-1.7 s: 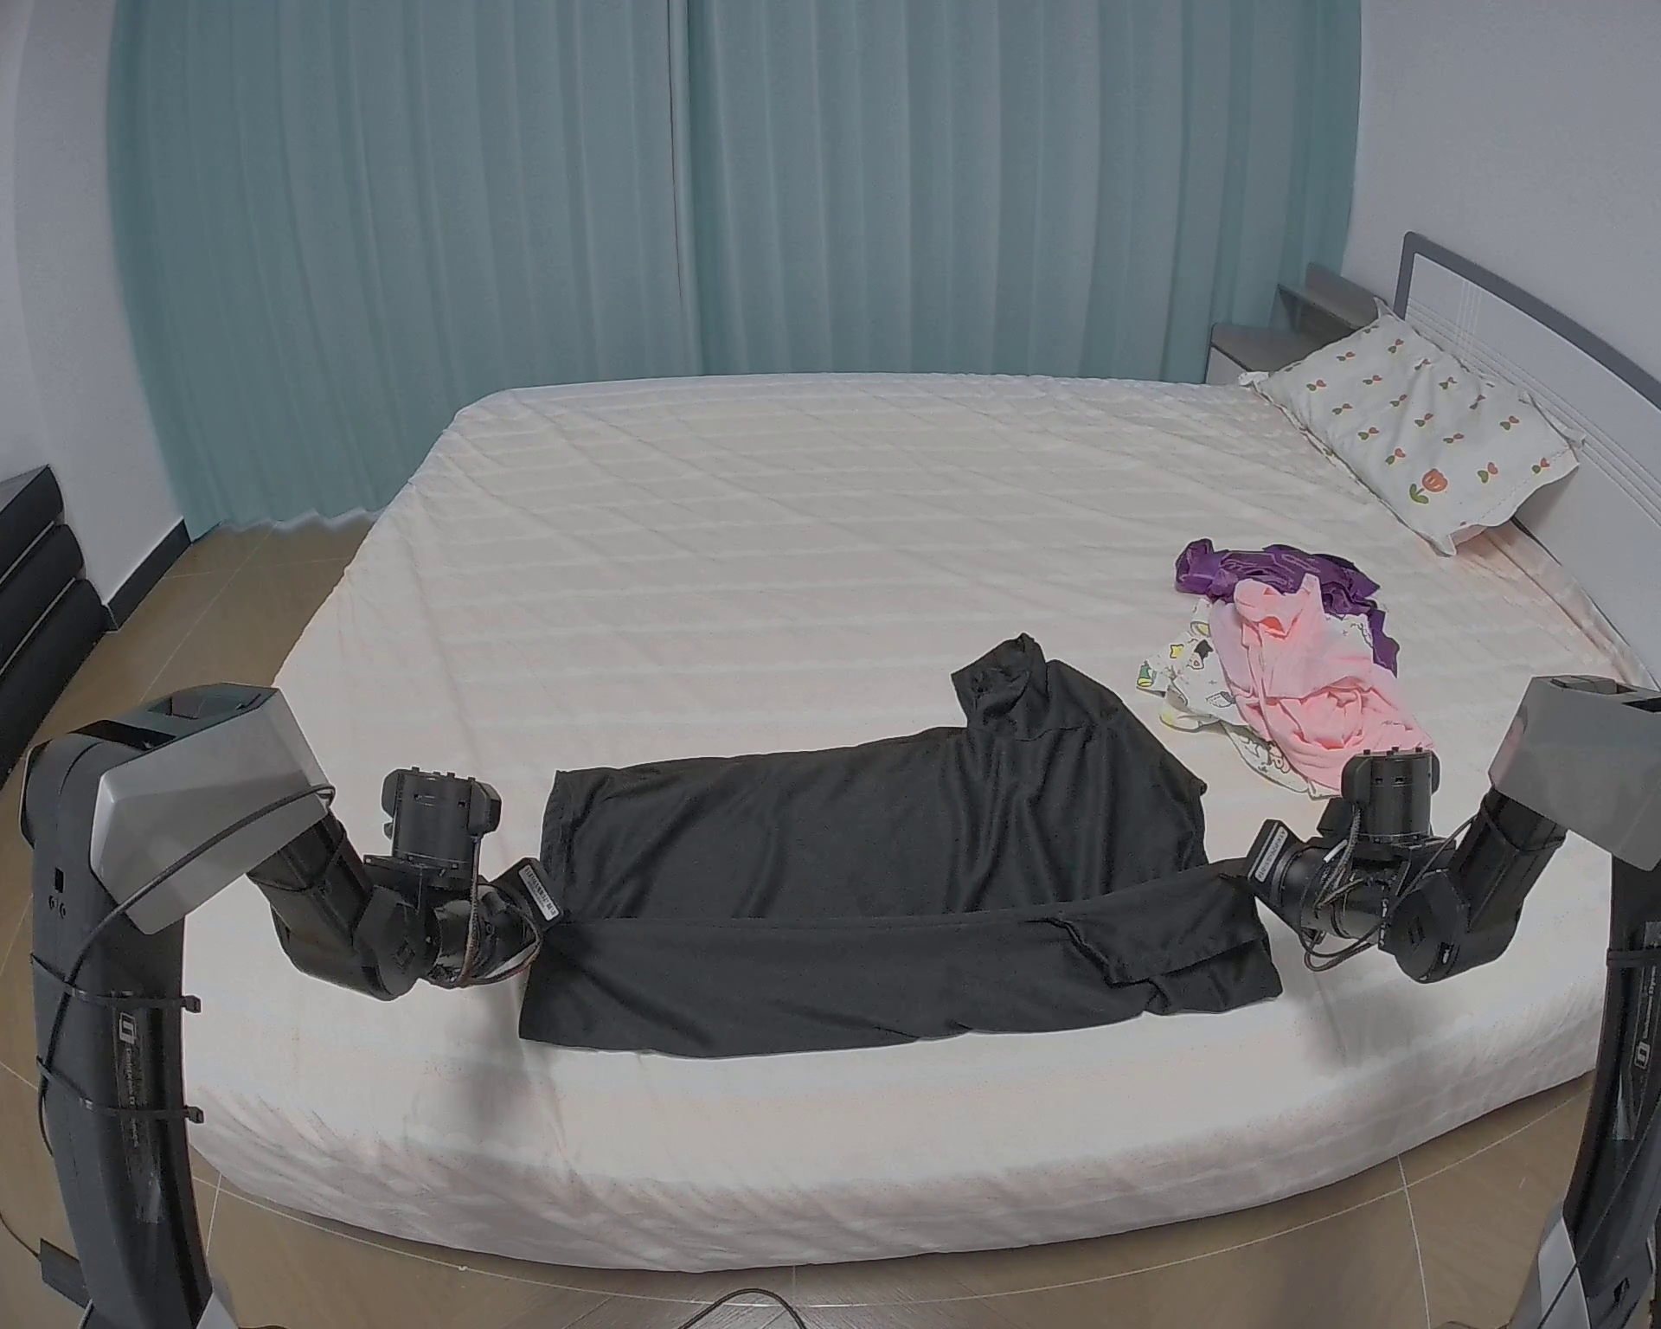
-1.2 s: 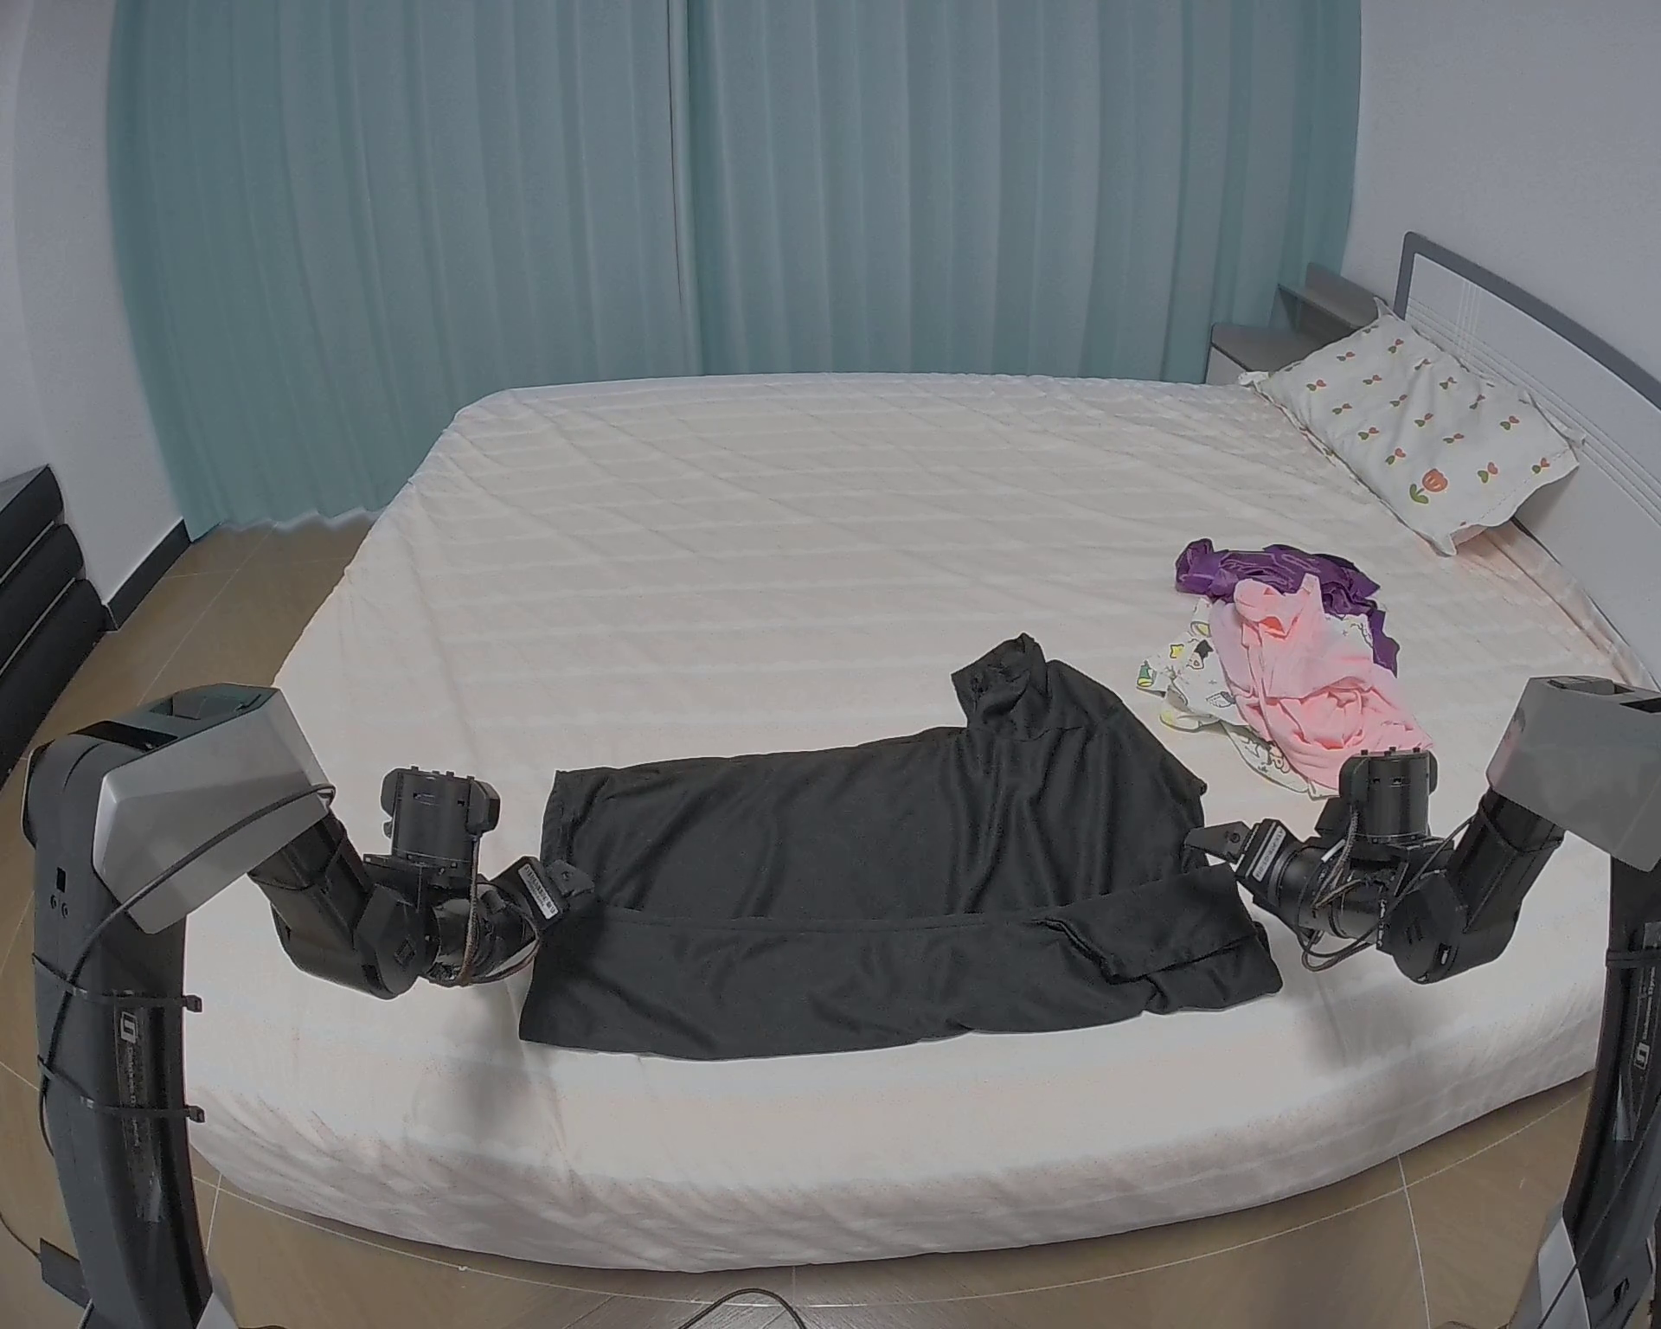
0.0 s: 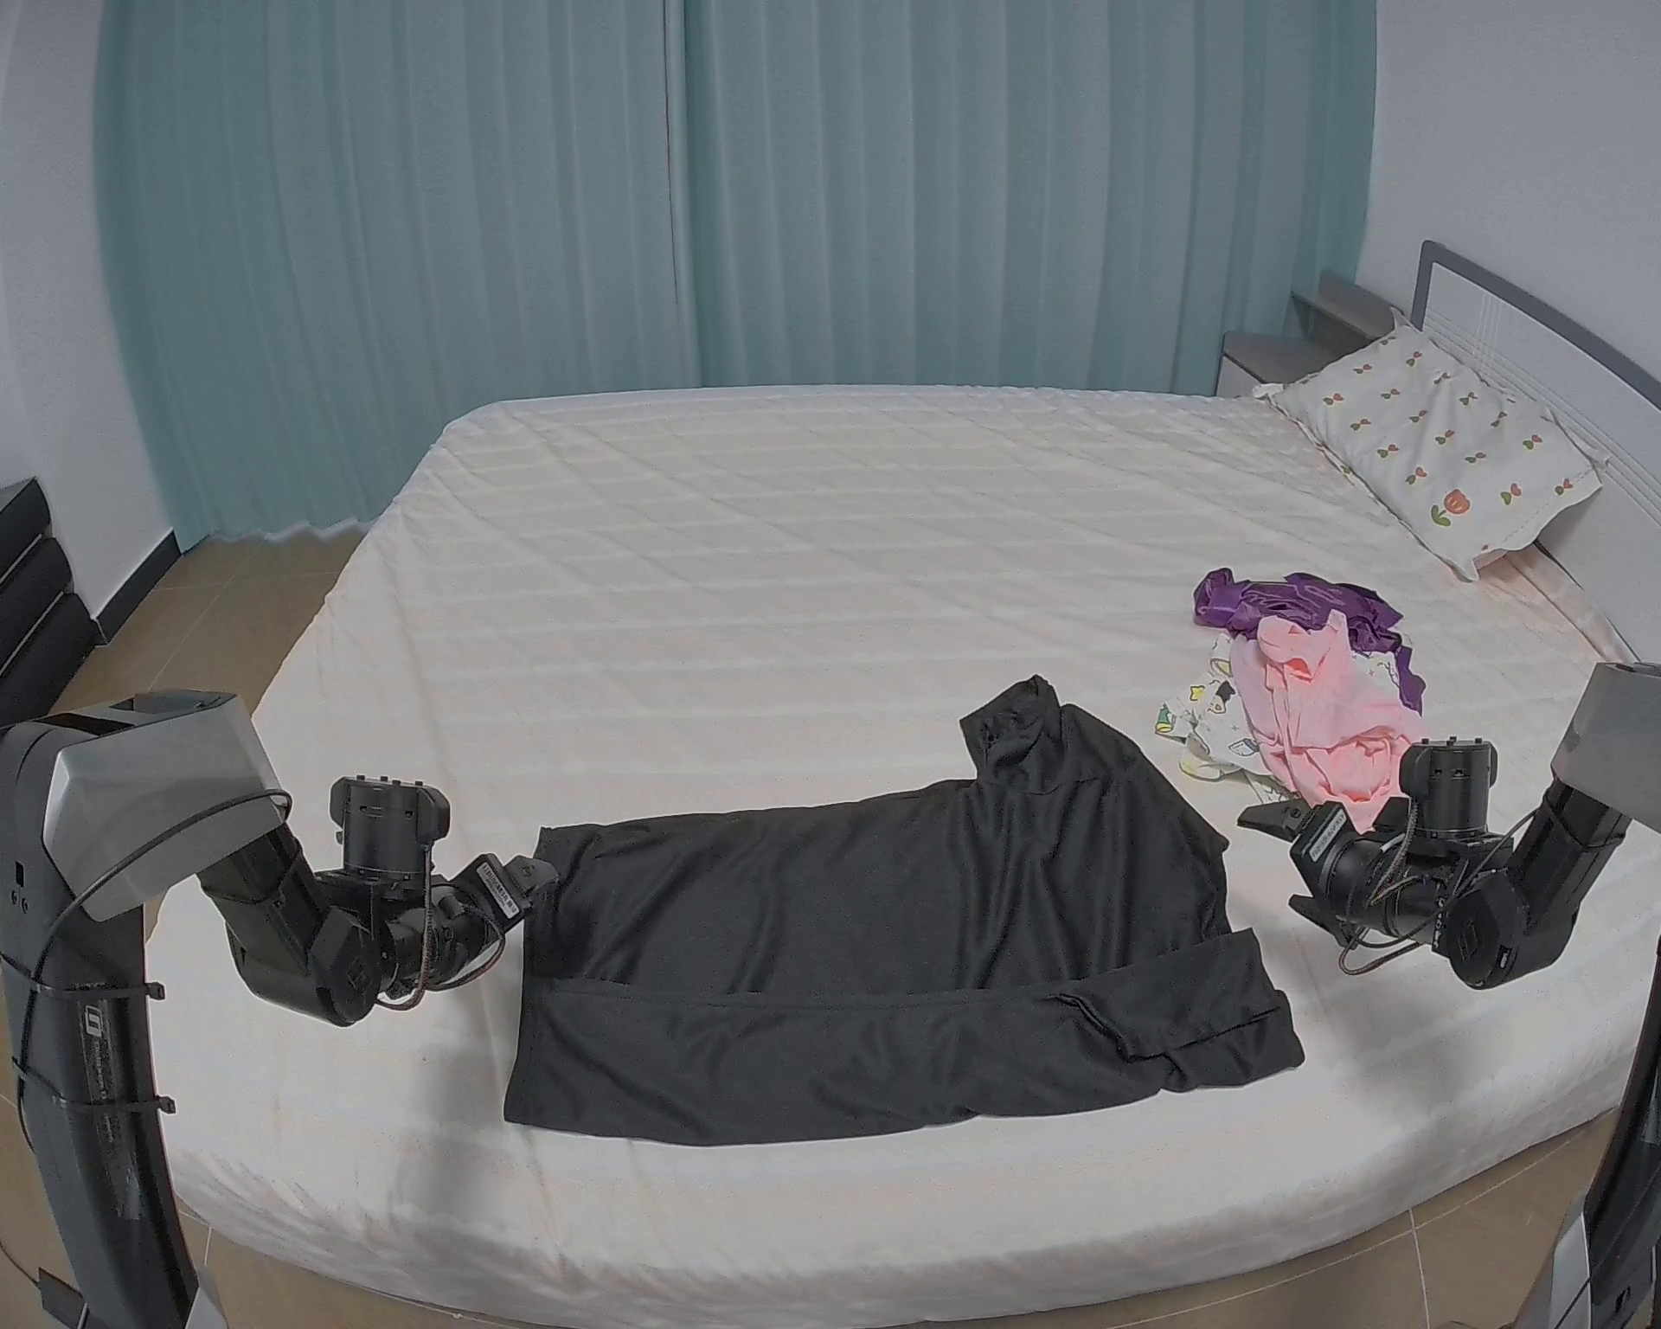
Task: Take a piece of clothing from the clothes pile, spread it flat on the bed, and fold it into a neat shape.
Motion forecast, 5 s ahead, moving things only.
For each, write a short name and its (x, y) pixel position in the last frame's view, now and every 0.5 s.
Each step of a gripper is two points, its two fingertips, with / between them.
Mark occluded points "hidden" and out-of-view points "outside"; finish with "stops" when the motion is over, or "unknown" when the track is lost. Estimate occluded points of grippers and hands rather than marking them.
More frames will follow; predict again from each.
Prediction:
black T-shirt: (919, 945) (898, 952) (878, 960) (863, 975) (867, 1004) stops
robot's left gripper: (472, 940)/(550, 876) (474, 938)/(552, 874) (471, 929)/(549, 865) (470, 920)/(547, 855) (467, 881)/(539, 812) (465, 889)/(535, 834) (456, 908)/(528, 874) (494, 889)/(505, 884) (470, 877)/(474, 875) (440, 879)/(500, 851) (454, 880)/(523, 848)
robot's right gripper: (1246, 817)/(1294, 897) (1242, 819)/(1291, 898) (1240, 822)/(1288, 901) (1231, 834)/(1282, 913) (1196, 868)/(1254, 940) (1188, 879)/(1248, 949) (1178, 889)/(1238, 958) (1167, 886)/(1229, 954) (1140, 866)/(1211, 920) (1115, 824)/(1191, 868) (1107, 817)/(1183, 861)

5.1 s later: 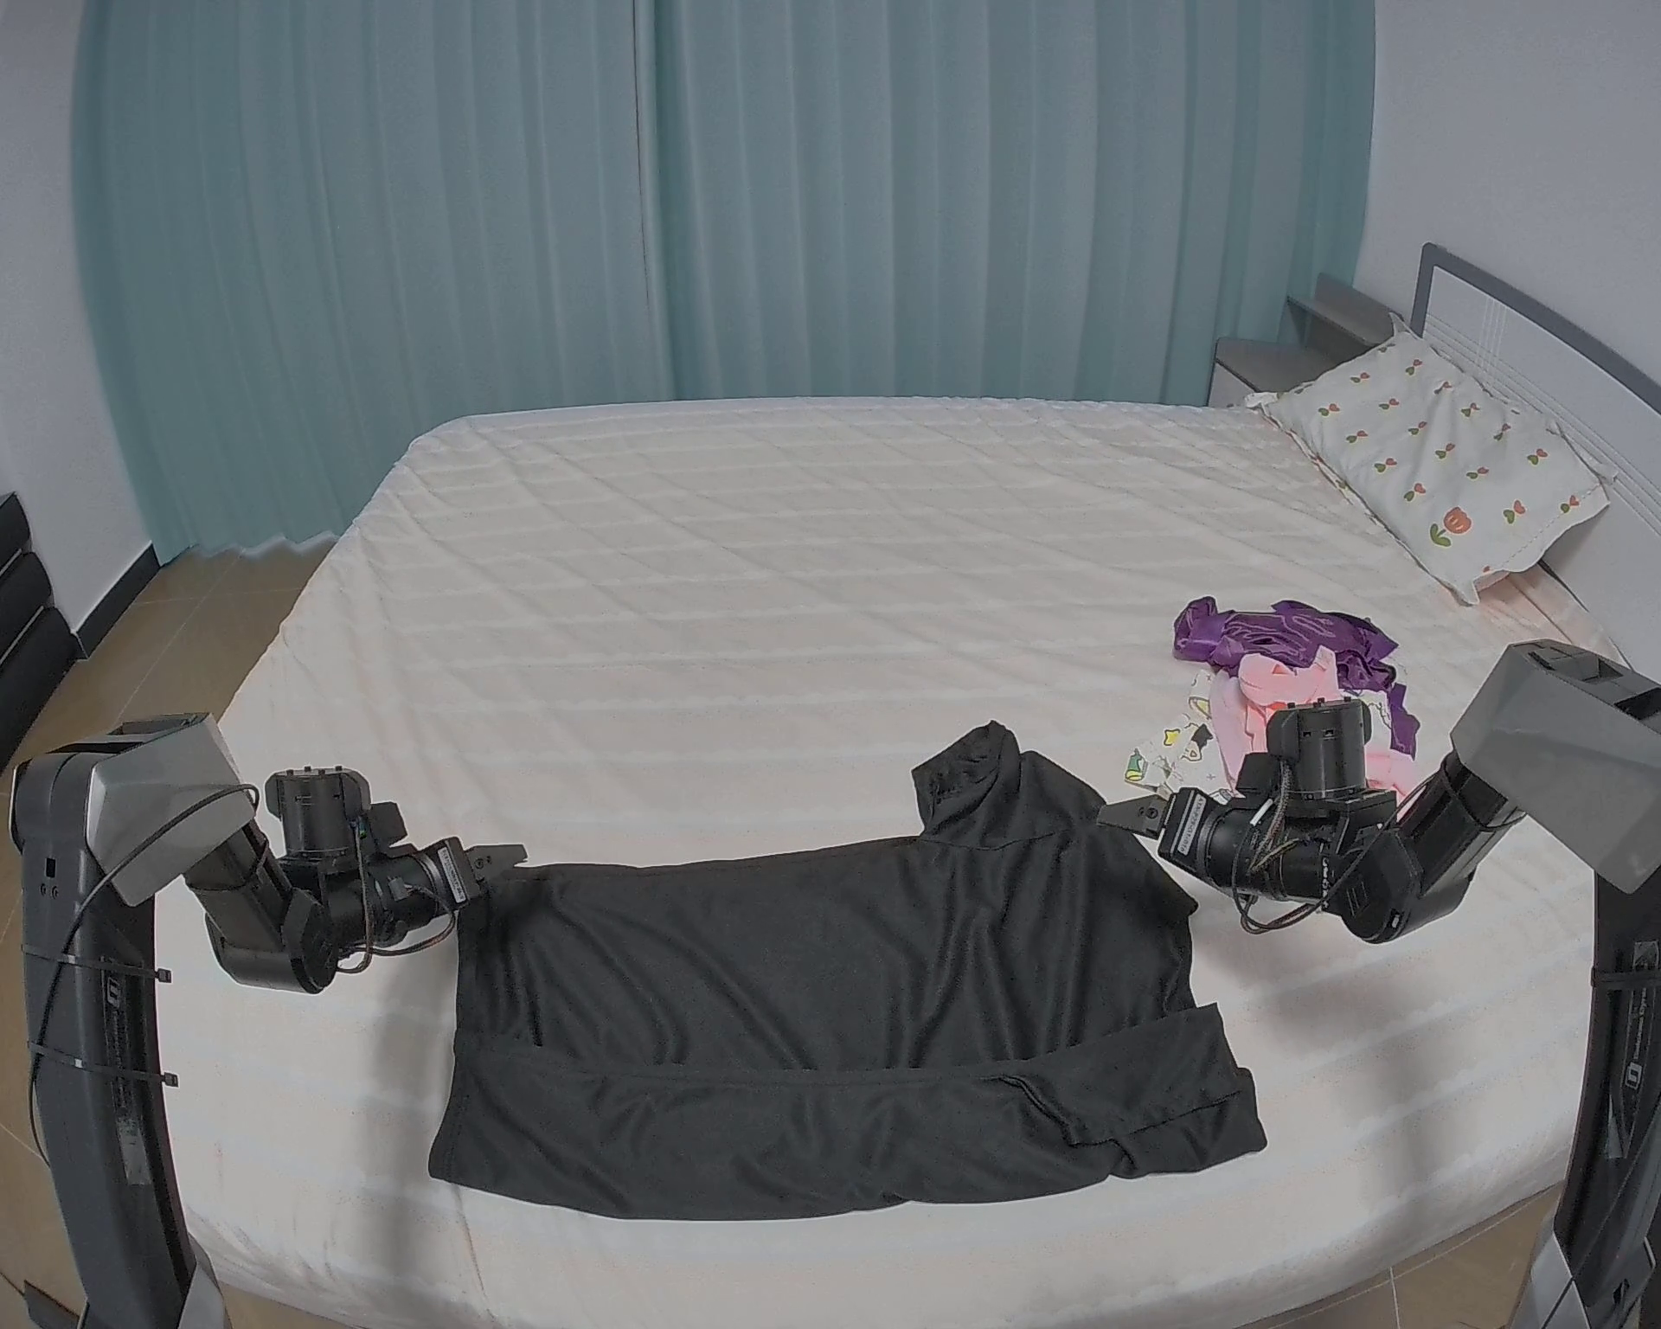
black T-shirt: (864, 1005) (864, 1005) (864, 1005) (864, 1005) (862, 1003) (854, 996) (848, 985) (845, 981) (842, 975) (836, 977) (835, 1000)
robot's left gripper: (461, 880)/(523, 852) (484, 873)/(488, 871) (461, 864)/(465, 862) (455, 877)/(459, 875) (454, 874)/(458, 872) (437, 848)/(441, 846) (421, 830)/(425, 828) (414, 829)/(418, 826) (407, 808)/(411, 806) (396, 809)/(399, 807) (393, 830)/(397, 828)
robot's right gripper: (1105, 814)/(1180, 858) (1090, 798)/(1166, 839) (1062, 790)/(1143, 816) (1046, 778)/(1121, 805) (1079, 798)/(1084, 800) (1116, 788)/(1121, 790) (1146, 761)/(1151, 763) (1161, 755)/(1166, 758) (1159, 742)/(1163, 745) (1164, 750)/(1169, 753) (1178, 798)/(1182, 801)

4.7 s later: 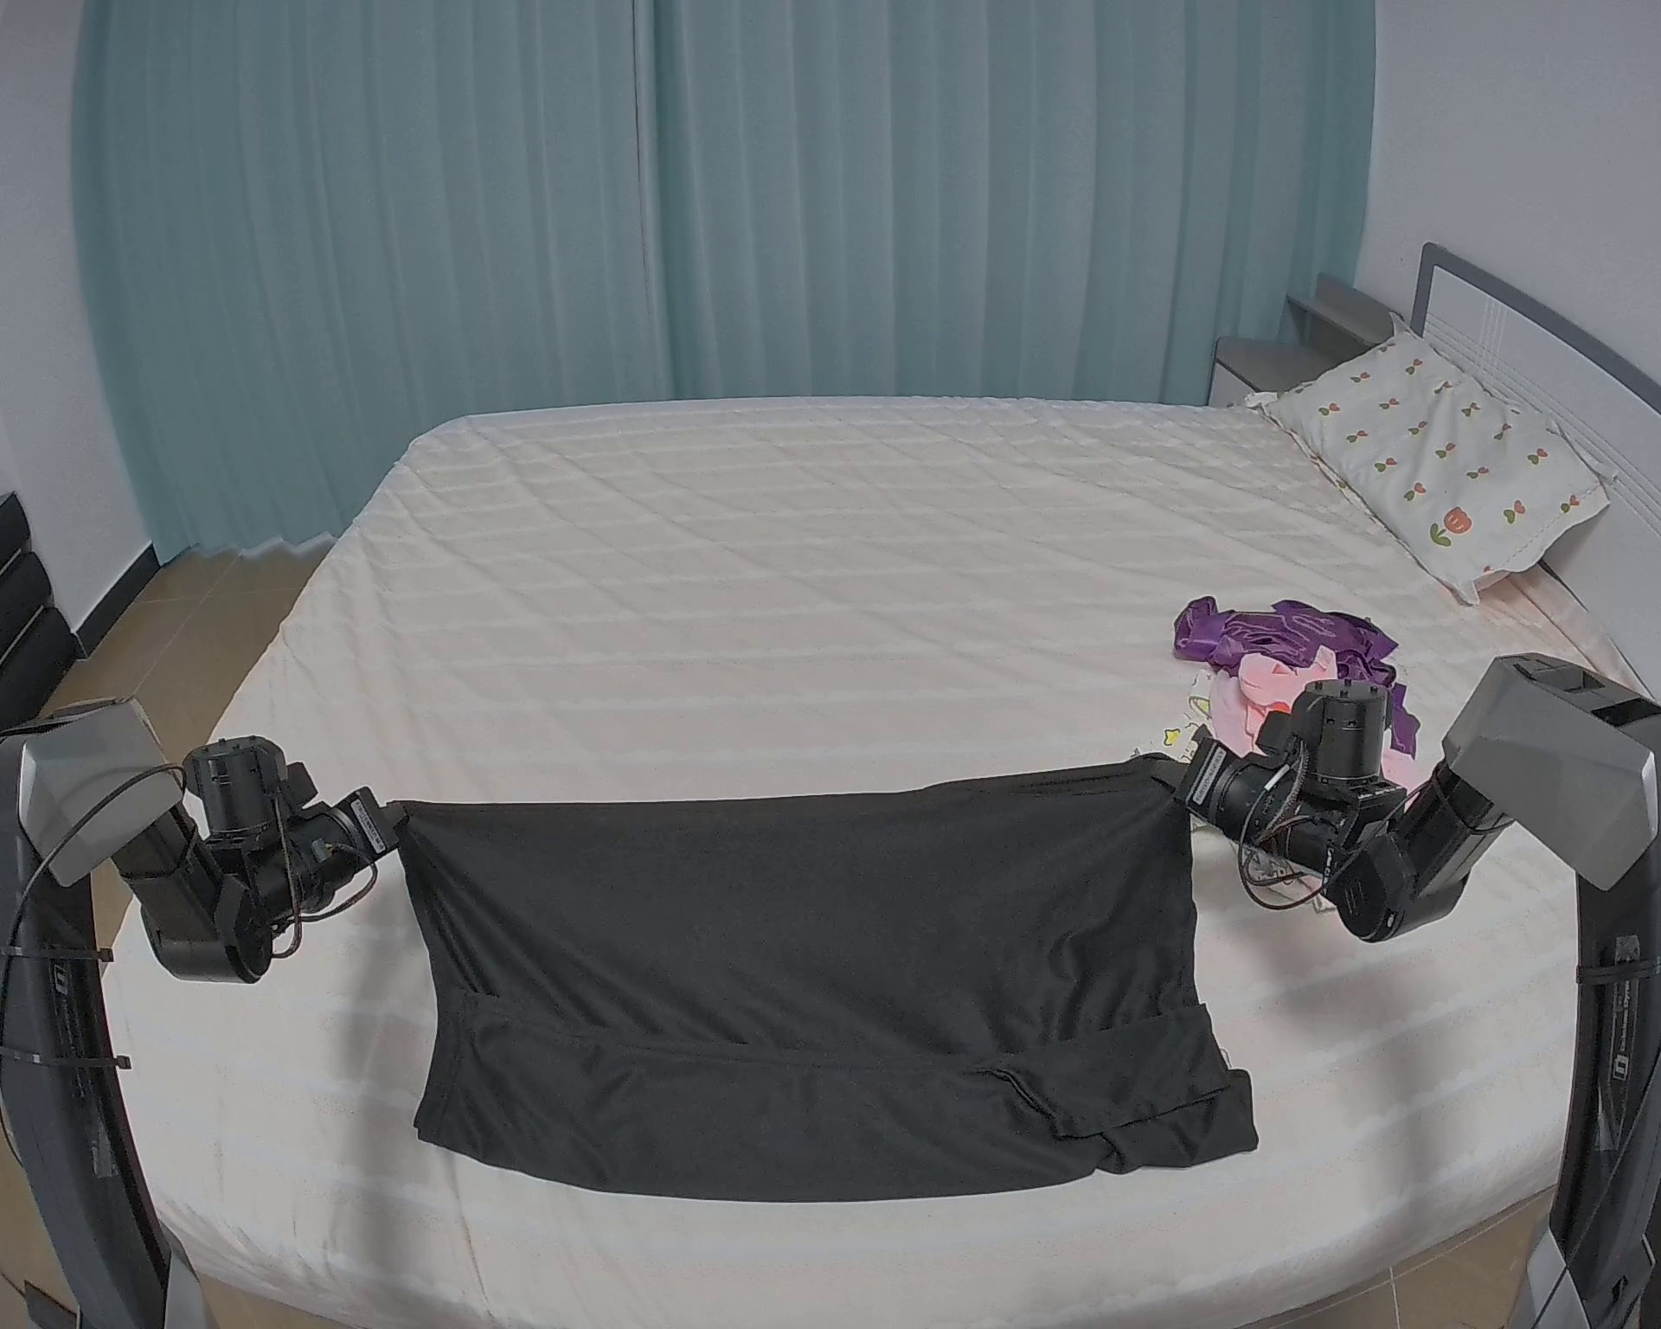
black T-shirt: (833, 981) (836, 1013) (840, 1044) (841, 1056) stops
robot's left gripper: (393, 814)/(397, 811) (396, 855)/(400, 853) (413, 946)/(418, 946) (387, 988)/(455, 989) (356, 975)/(424, 927) (388, 945)/(441, 873) (399, 956)/(454, 887) stops
robot's right gripper: (1166, 766)/(1170, 770) (1185, 838)/(1189, 841) (1180, 955)/(1185, 956) (1142, 974)/(1212, 991) (1137, 906)/(1210, 934) (1053, 926)/(1133, 948) (1094, 956)/(1104, 959) (1135, 956)/(1141, 958) (1086, 940)/(1165, 963) (1122, 973)/(1126, 975) (1150, 1001)/(1155, 1002)

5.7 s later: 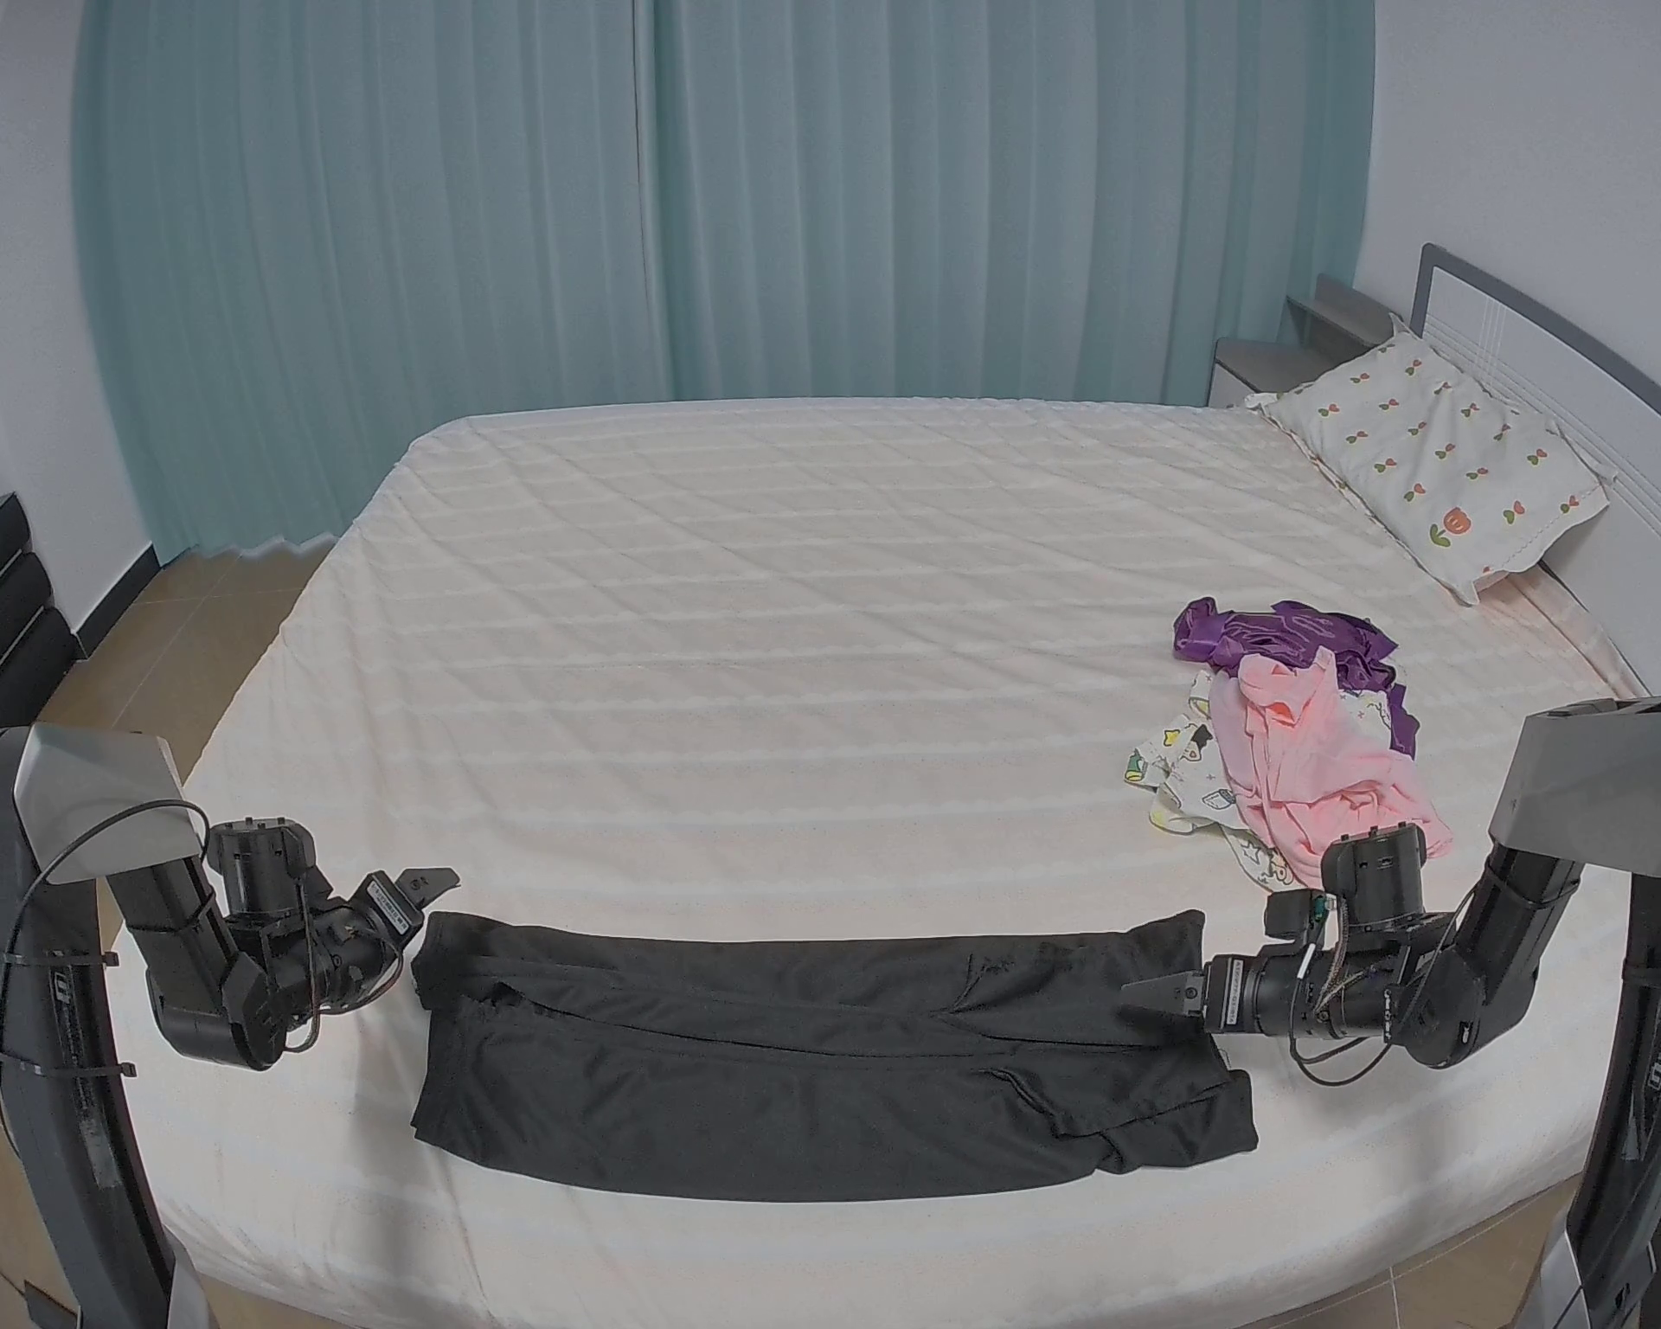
robot's left gripper: (397, 947)/(453, 879) (414, 918)/(485, 867) (418, 935)/(492, 890) (437, 906)/(441, 904) (432, 899)/(436, 896) (427, 900)/(431, 897) (424, 905)/(428, 902) (390, 932)/(456, 876) (391, 957)/(461, 910) (410, 1045)/(494, 1022) (424, 1081)/(517, 1077)
robot's right gripper: (1128, 989)/(1204, 995) (1167, 922)/(1238, 946) (1175, 913)/(1245, 939) (1178, 900)/(1244, 937) (1150, 914)/(1204, 946) (1181, 896)/(1184, 899) (1180, 878)/(1183, 881) (1155, 852)/(1217, 904) stops

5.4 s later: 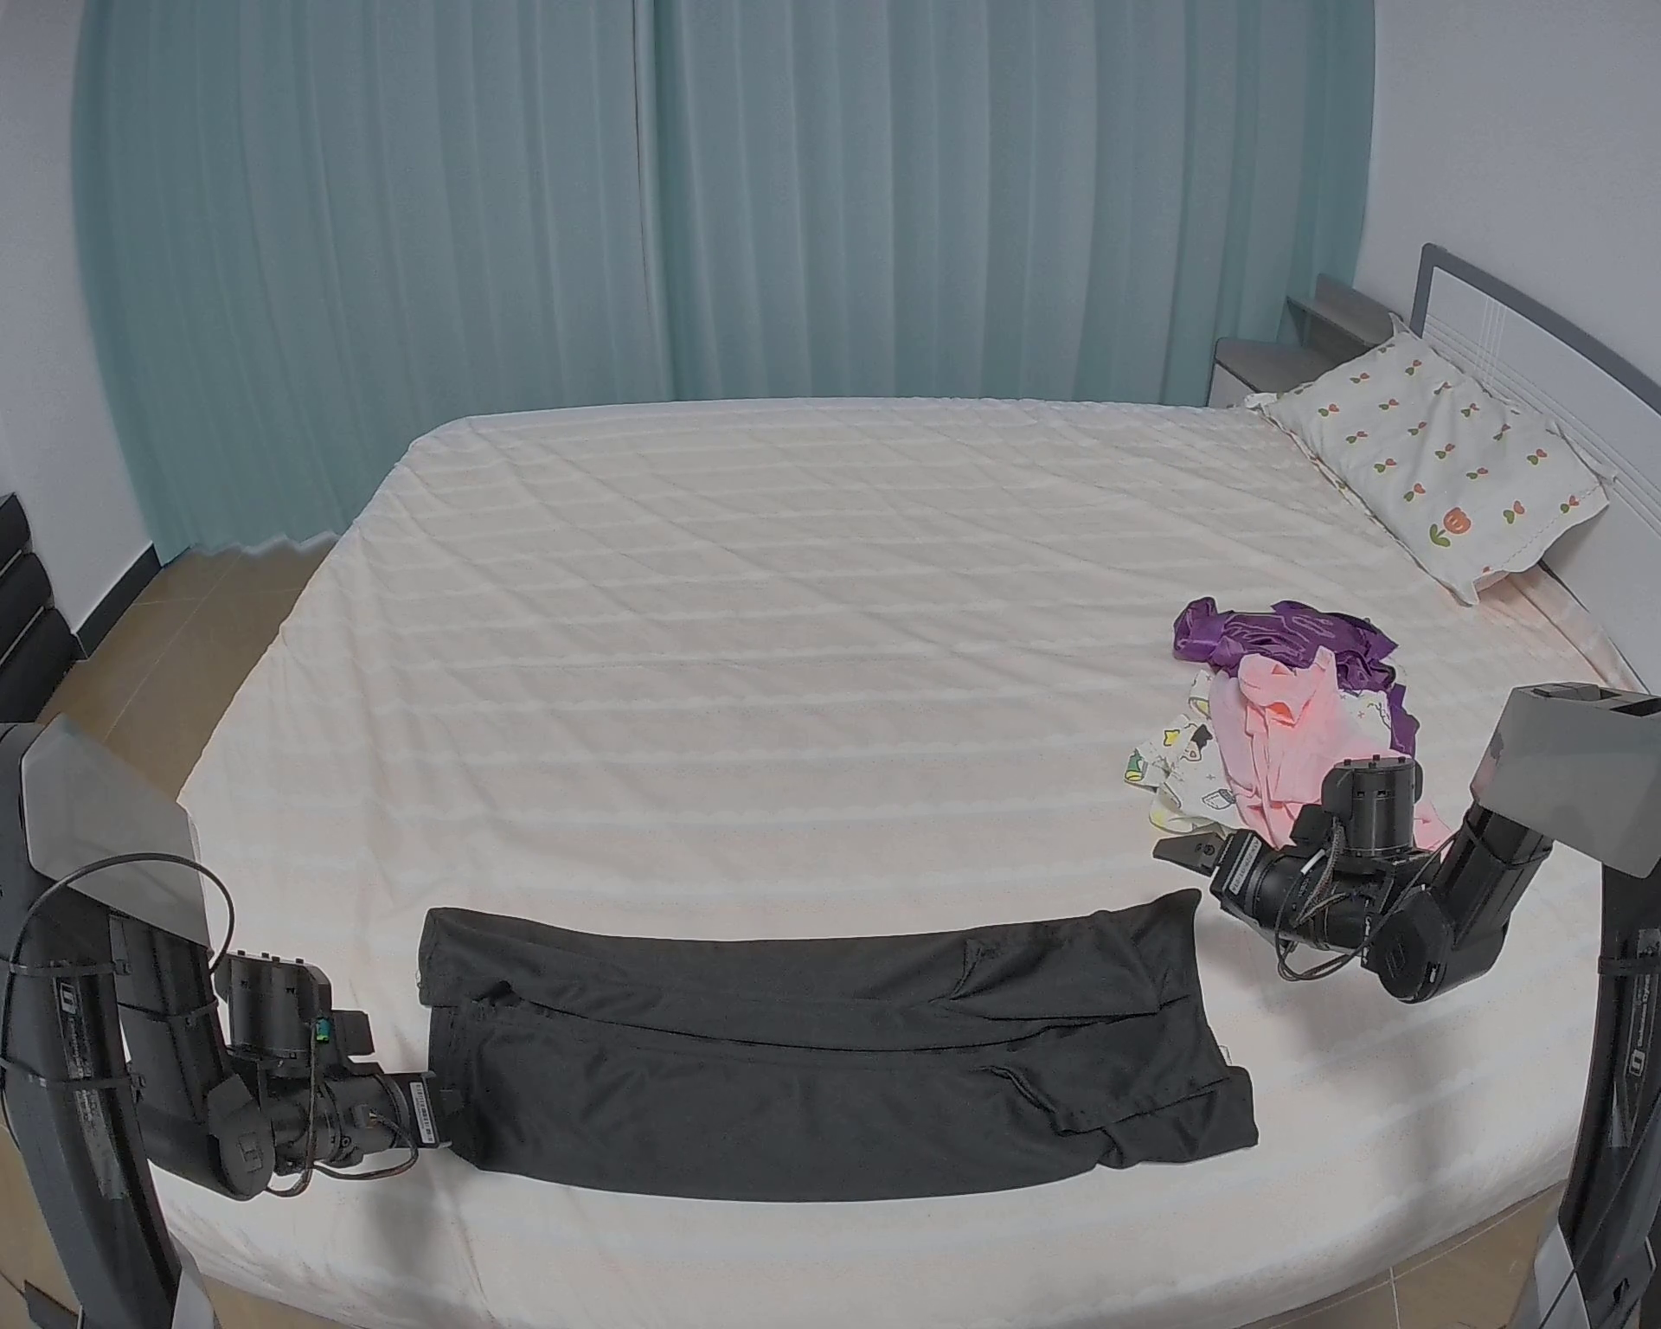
robot's left gripper: (443, 1098)/(458, 1097) (412, 1135)/(418, 1136) (379, 1135)/(433, 1143) (376, 1036)/(460, 1005) (419, 1016)/(502, 975) (437, 1002)/(449, 996) (422, 1009)/(427, 1006) (413, 1003)/(417, 1000) (410, 997)/(415, 994) stops
robot's right gripper: (1160, 847)/(1224, 900) (1161, 846)/(1225, 900) (1161, 845)/(1225, 899) (1162, 844)/(1226, 897) (1161, 846)/(1225, 899) (1162, 846)/(1225, 900) (1169, 862)/(1237, 919) (1163, 939)/(1236, 992) (1111, 931)/(1190, 982) (1137, 963)/(1149, 970) (1152, 943)/(1156, 945)

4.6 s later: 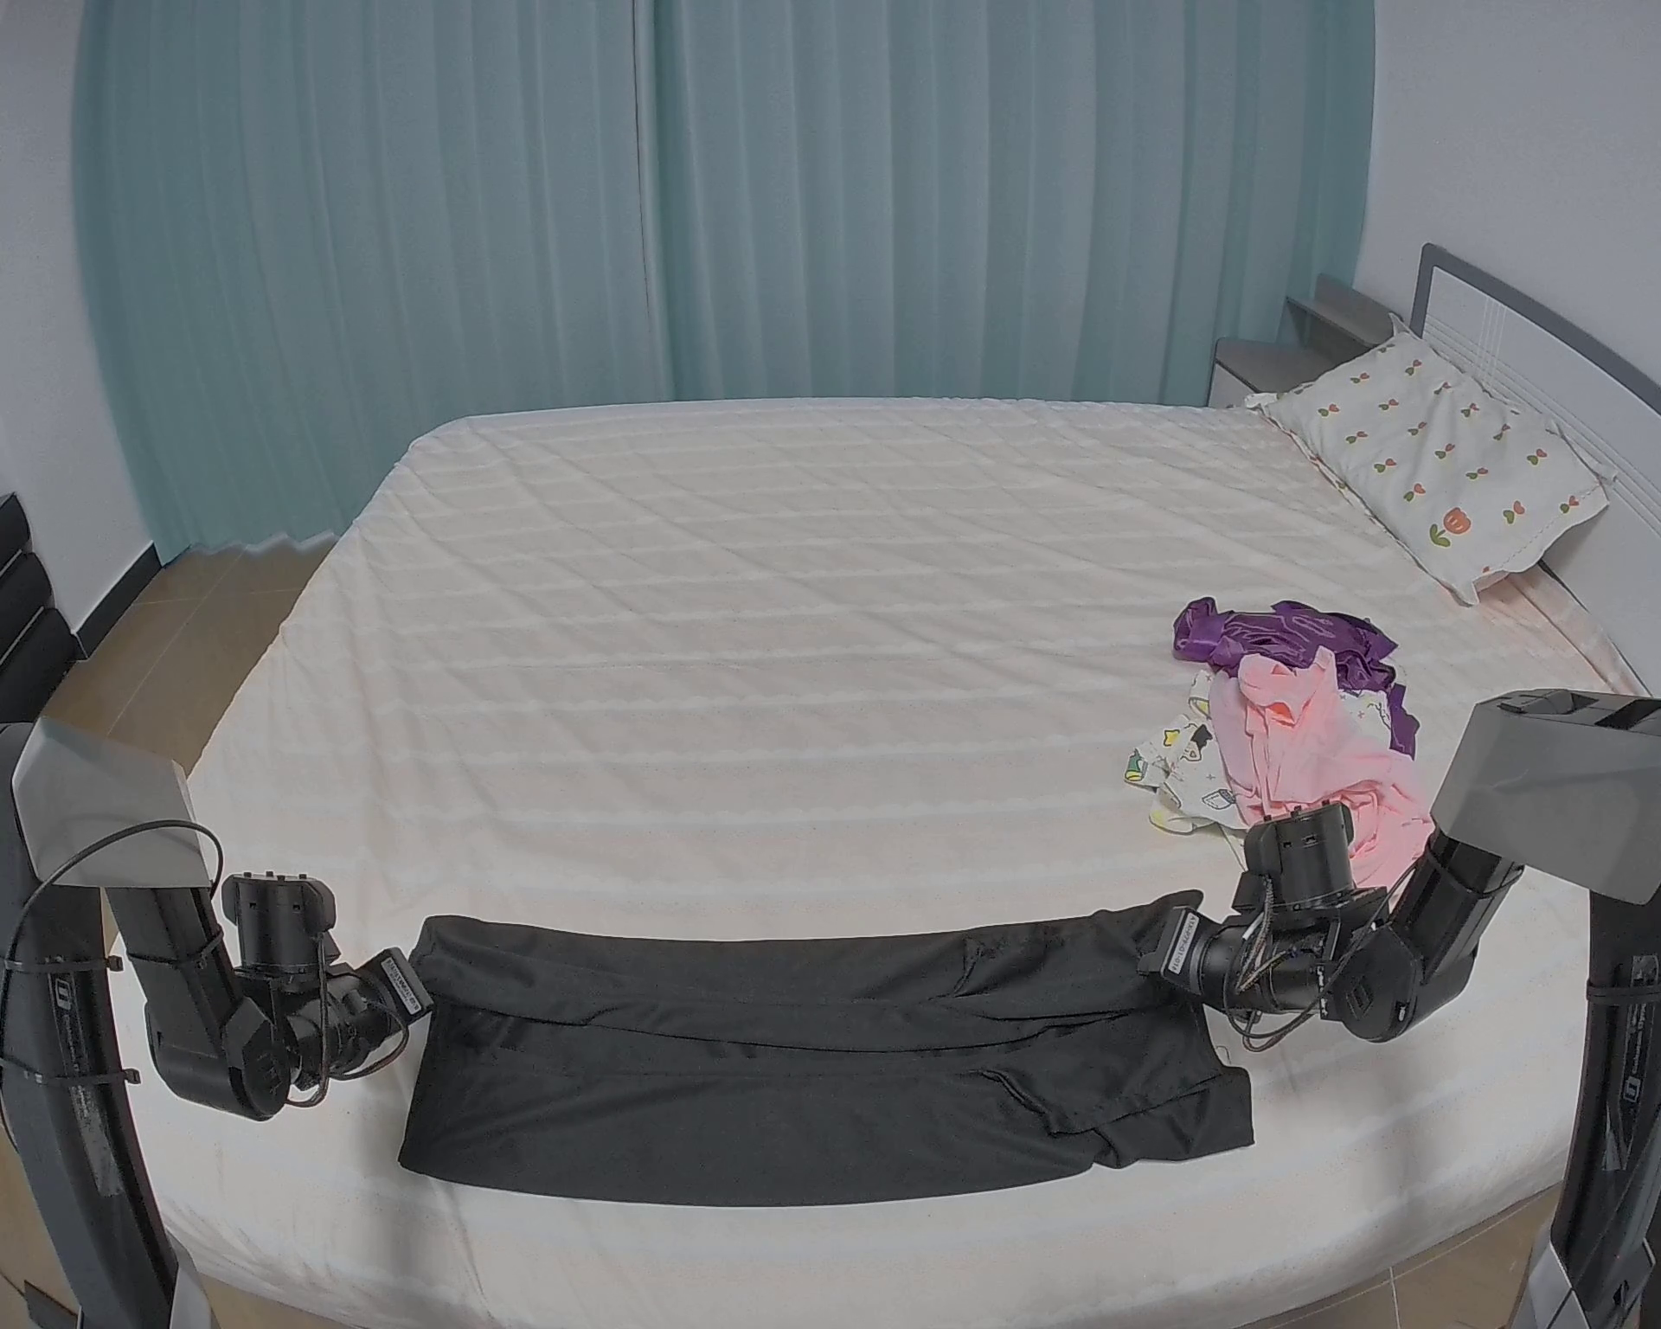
robot's left gripper: (410, 993)/(414, 990) (405, 975)/(409, 972) (397, 918)/(402, 915) (389, 856)/(394, 852) (391, 925)/(395, 922) (402, 1049)/(408, 1048) (357, 1085)/(452, 1064) (386, 1016)/(459, 948) (429, 1013)/(500, 944) (432, 1029)/(502, 961) (432, 1030)/(503, 963)
robot's right gripper: (1144, 961)/(1149, 964) (1155, 929)/(1160, 932) (1173, 852)/(1176, 856) (1183, 825)/(1186, 829) (1196, 888)/(1199, 891) (1192, 968)/(1197, 970) (1150, 938)/(1227, 975) (1056, 891)/(1140, 928) (1027, 953)/(1059, 953) (1014, 913)/(1020, 913) (966, 932)/(1061, 929)

